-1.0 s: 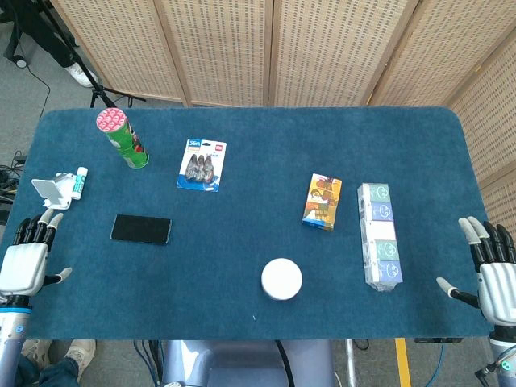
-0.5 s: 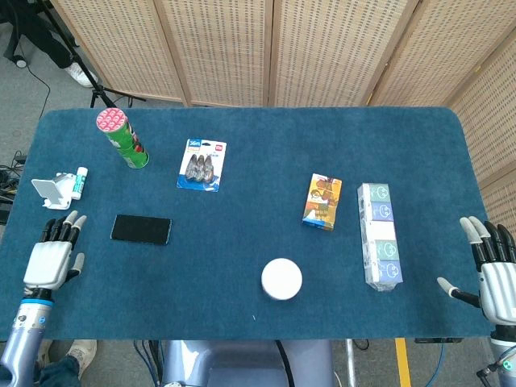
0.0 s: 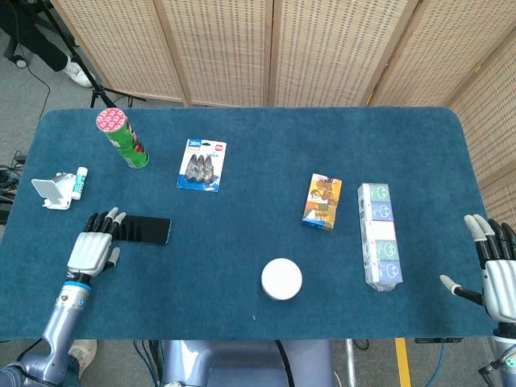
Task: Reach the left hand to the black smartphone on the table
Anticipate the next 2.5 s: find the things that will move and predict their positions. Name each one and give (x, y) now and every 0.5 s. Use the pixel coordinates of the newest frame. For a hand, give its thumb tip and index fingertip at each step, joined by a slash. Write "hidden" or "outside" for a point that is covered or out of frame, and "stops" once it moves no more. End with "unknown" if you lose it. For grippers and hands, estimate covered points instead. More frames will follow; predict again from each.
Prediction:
black smartphone with blue back: (141, 229) (141, 229) (141, 229) (142, 226) (145, 216) (146, 206)
left robot hand: (117, 249)/(124, 214) (130, 247)/(137, 213) (134, 243)/(142, 209) (135, 238)/(143, 207) (134, 225)/(141, 205) (135, 214)/(140, 178)

